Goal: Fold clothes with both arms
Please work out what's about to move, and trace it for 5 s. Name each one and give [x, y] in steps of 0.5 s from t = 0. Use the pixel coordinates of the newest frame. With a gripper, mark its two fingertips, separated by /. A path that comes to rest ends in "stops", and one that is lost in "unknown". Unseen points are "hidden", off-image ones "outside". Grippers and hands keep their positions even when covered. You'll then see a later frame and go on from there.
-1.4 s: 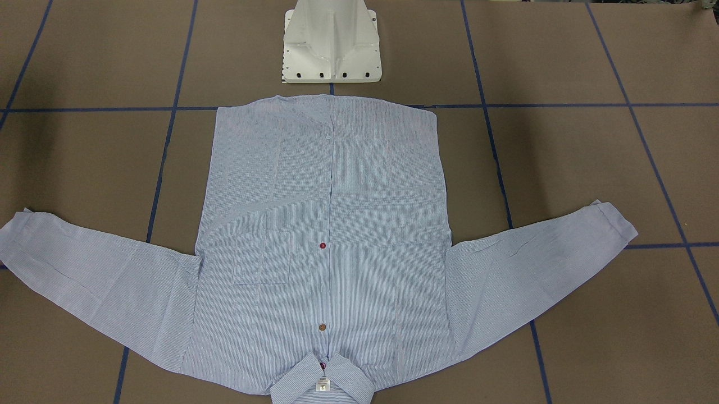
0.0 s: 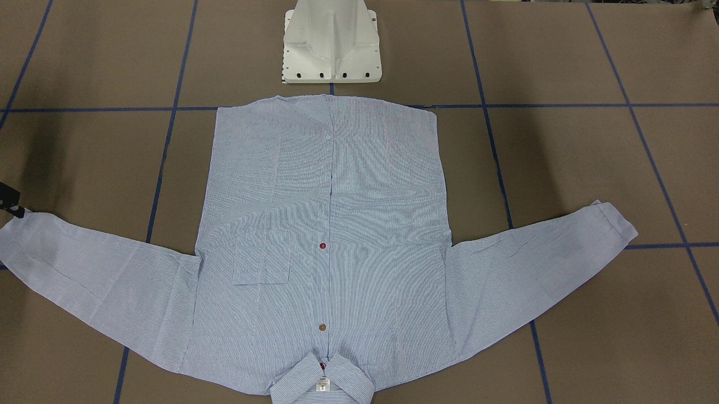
robot's right gripper: [21, 215]/outside [17, 225]/outside [6, 234]/outside [6, 240]/outside [7, 241]/outside [7, 239]/outside [5, 240]/outside [2, 245]/outside outside outside [18, 249]/[18, 249]

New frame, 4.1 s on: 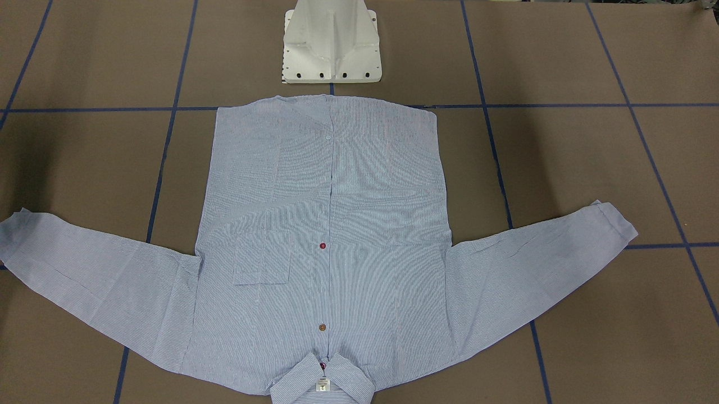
light blue striped shirt: [316, 252] [319, 252] [322, 252] [333, 252] [348, 251] [356, 250] stops
robot's left gripper: outside outside outside outside outside outside outside outside outside outside outside/[711, 186]
robot's right gripper: outside outside [28, 251]/[28, 251] [122, 255]/[122, 255] [248, 260]/[247, 260] [336, 254]/[336, 254] [368, 248]/[368, 248] [386, 235]/[386, 235] [393, 246]/[389, 248] [423, 238]/[383, 251] [388, 230]/[342, 238]

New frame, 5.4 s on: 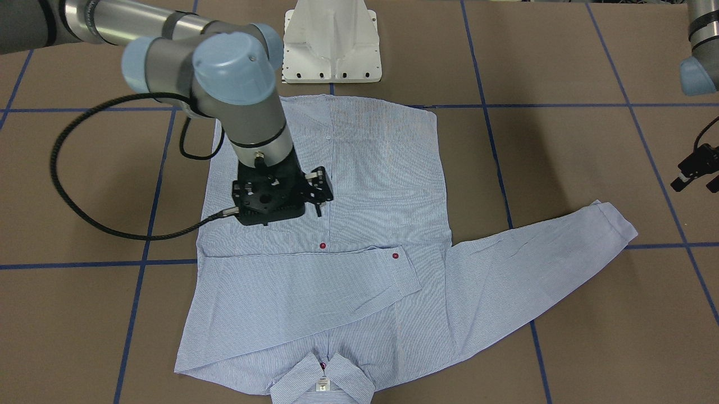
light blue striped shirt: [357, 249] [357, 249] [357, 249] [357, 249] [357, 249] [357, 249] [356, 248] [349, 248] [335, 247] [322, 246] [322, 246]
robot's left gripper: [709, 190]/[675, 189] [663, 197]/[637, 202] [635, 206]/[612, 212] [626, 210]/[610, 215] [620, 216]/[612, 219] [616, 216]/[616, 216] [605, 211]/[605, 211] [553, 222]/[553, 222] [447, 236]/[447, 237] [315, 224]/[314, 224] [287, 224]/[287, 224]
robot's right gripper: [319, 215]/[270, 223] [250, 193]/[200, 203] [239, 193]/[189, 202] [238, 193]/[187, 202] [238, 194]/[187, 203] [235, 194]/[184, 203] [218, 190]/[168, 198] [167, 182]/[117, 190] [123, 172]/[72, 180] [110, 173]/[58, 181] [107, 174]/[55, 181]

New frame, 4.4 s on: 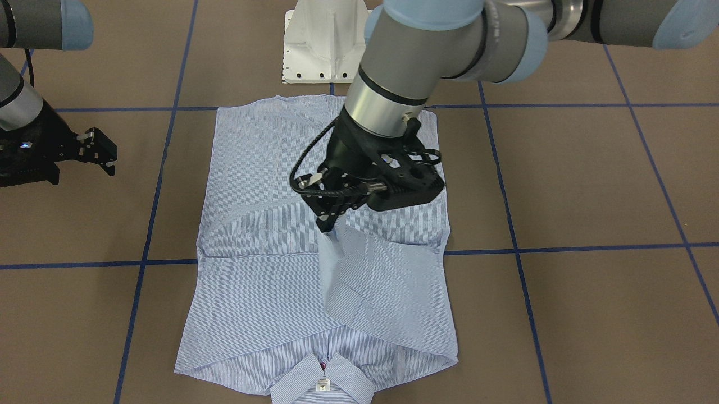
robot's left gripper: [328, 229]/[327, 229] [291, 221]/[291, 221] [264, 220]/[264, 220] [251, 184]/[230, 184] [306, 182]/[267, 180] [390, 155]/[352, 147] [410, 138]/[372, 129] stops
robot's right gripper: [111, 172]/[60, 181] [107, 173]/[55, 181] [106, 176]/[54, 183] [113, 177]/[63, 183] [154, 173]/[108, 180] [213, 154]/[173, 158] [246, 132]/[209, 132] [240, 122]/[205, 121] [238, 119]/[205, 118] stops

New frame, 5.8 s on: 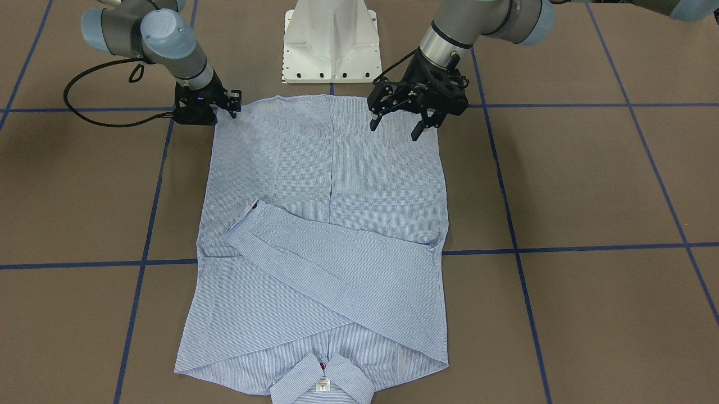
robot's left gripper: [411, 139]/[374, 130] [412, 140]/[374, 131] [412, 141]/[375, 132] [413, 141]/[375, 132] [417, 142]/[379, 134] [433, 140]/[398, 136] [441, 129]/[409, 130] [444, 124]/[415, 127] [442, 124]/[418, 127] [438, 125]/[422, 127] [437, 125]/[424, 127]
robot's right gripper: [234, 116]/[211, 115] [231, 115]/[215, 115] [229, 115]/[217, 115] [226, 114]/[223, 114] [229, 111]/[228, 111] stops

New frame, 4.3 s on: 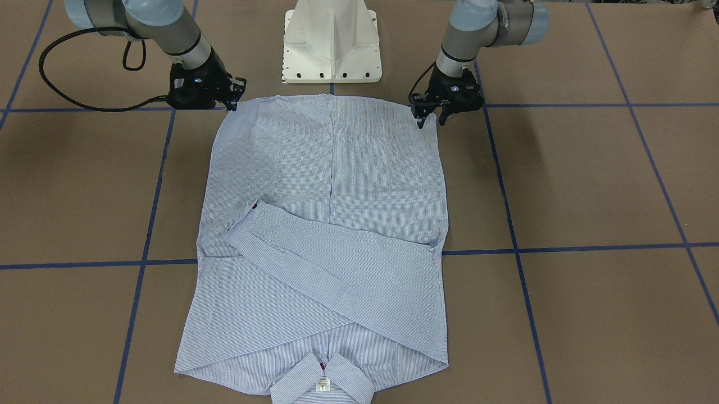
light blue striped shirt: [321, 246] [321, 246] [321, 246] [321, 246] [321, 246] [322, 243] [322, 241] [333, 215] [343, 193] [343, 196] [344, 199]
robot's left gripper: [440, 124]/[420, 127] [438, 125]/[423, 127] [436, 125]/[424, 127] [433, 125]/[427, 126] [431, 125]/[430, 125] [434, 116]/[434, 116] [439, 100]/[438, 100] [444, 69]/[443, 69] [446, 54]/[446, 54] [442, 65]/[442, 65] [463, 104]/[462, 104]
robot's right gripper: [234, 109]/[233, 109] [233, 109]/[232, 109] [233, 109]/[232, 109] [232, 110]/[232, 110] [232, 110]/[231, 110] [234, 105]/[233, 105] [236, 88]/[236, 88] [232, 74]/[231, 74] [221, 66]/[220, 67] [219, 73]/[218, 73] [216, 104]/[216, 104]

